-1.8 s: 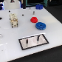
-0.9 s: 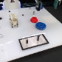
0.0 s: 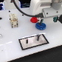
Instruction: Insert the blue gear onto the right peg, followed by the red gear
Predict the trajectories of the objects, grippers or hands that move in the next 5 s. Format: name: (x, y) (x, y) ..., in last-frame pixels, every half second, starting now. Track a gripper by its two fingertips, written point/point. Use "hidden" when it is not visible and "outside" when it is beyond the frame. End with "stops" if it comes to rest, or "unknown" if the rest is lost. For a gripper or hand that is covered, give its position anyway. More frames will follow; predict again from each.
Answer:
blue gear: (41, 26) (41, 26) (41, 26) (41, 26) (41, 26) (42, 26) (43, 25) (46, 23) (46, 24) (42, 27) (41, 32)
robot gripper: (41, 25)/(55, 22) (40, 27)/(54, 24) (36, 28)/(50, 25) (35, 29)/(49, 26) (36, 29)/(48, 27) (38, 29)/(47, 27) (39, 28)/(48, 26) (41, 25)/(51, 23) (40, 26)/(52, 24) (36, 31)/(49, 28) (35, 36)/(47, 33)

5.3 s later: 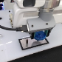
blue gear: (40, 35) (40, 35) (40, 34) (39, 36) (39, 38) (38, 39) stops
robot gripper: (34, 39)/(46, 36) (34, 38)/(46, 36) (34, 37)/(46, 35) (33, 39)/(46, 36) (33, 41)/(45, 39) (33, 42)/(47, 39) (33, 37)/(50, 33) (33, 28)/(49, 25) (31, 20)/(46, 17) (30, 19)/(43, 17) (29, 20)/(42, 18)

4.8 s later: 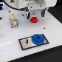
red gear: (34, 20) (34, 20) (34, 20) (35, 20) (36, 18) (39, 15) (41, 15) (45, 17) (46, 22) (45, 28) (43, 33)
robot gripper: (29, 19)/(42, 17) (29, 22)/(41, 19) (28, 23)/(41, 20) (31, 22)/(39, 21) (33, 20)/(40, 19) (35, 18)/(42, 16) (37, 18)/(45, 16) (41, 20)/(49, 19) (42, 26)/(51, 24) (41, 32)/(50, 30) (39, 37)/(47, 35)

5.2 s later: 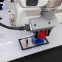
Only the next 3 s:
red gear: (42, 34) (41, 35) (41, 32) (40, 34) (39, 37) (39, 38) (39, 38)
robot gripper: (38, 38)/(46, 36) (37, 38)/(46, 36) (37, 36)/(46, 34) (36, 37)/(44, 35) (35, 40)/(43, 38) (34, 41)/(44, 39) (32, 42)/(46, 38)

